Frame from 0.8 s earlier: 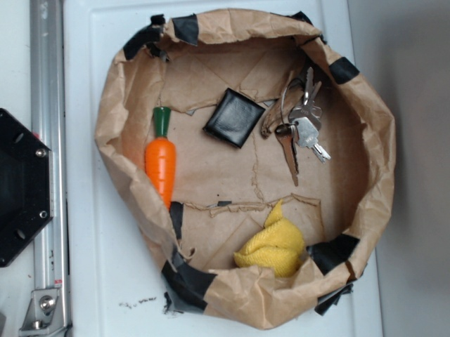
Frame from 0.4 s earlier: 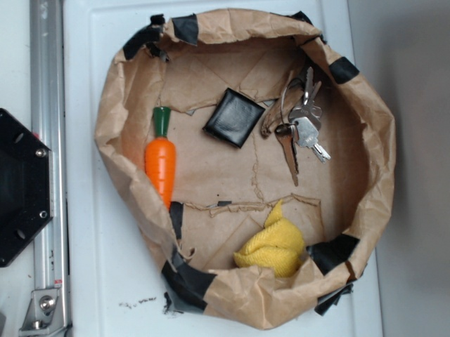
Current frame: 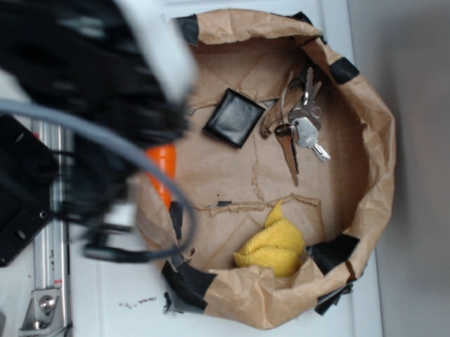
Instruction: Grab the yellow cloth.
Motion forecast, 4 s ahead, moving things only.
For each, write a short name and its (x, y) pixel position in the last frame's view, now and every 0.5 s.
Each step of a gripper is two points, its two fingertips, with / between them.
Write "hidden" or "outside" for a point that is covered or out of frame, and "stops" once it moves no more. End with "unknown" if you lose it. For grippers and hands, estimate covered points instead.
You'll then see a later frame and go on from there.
yellow cloth: (272, 247) (272, 247) (272, 247) (272, 247) (267, 254) (269, 263) (277, 272) (267, 238) (263, 196)
black robot gripper: (77, 176)/(130, 168) (230, 226)/(296, 222) (236, 232)/(299, 228) (236, 232)/(299, 228) (236, 243)/(297, 242) (246, 253)/(294, 253) (261, 260)/(288, 260) (254, 219)/(274, 217) (245, 176)/(266, 172)

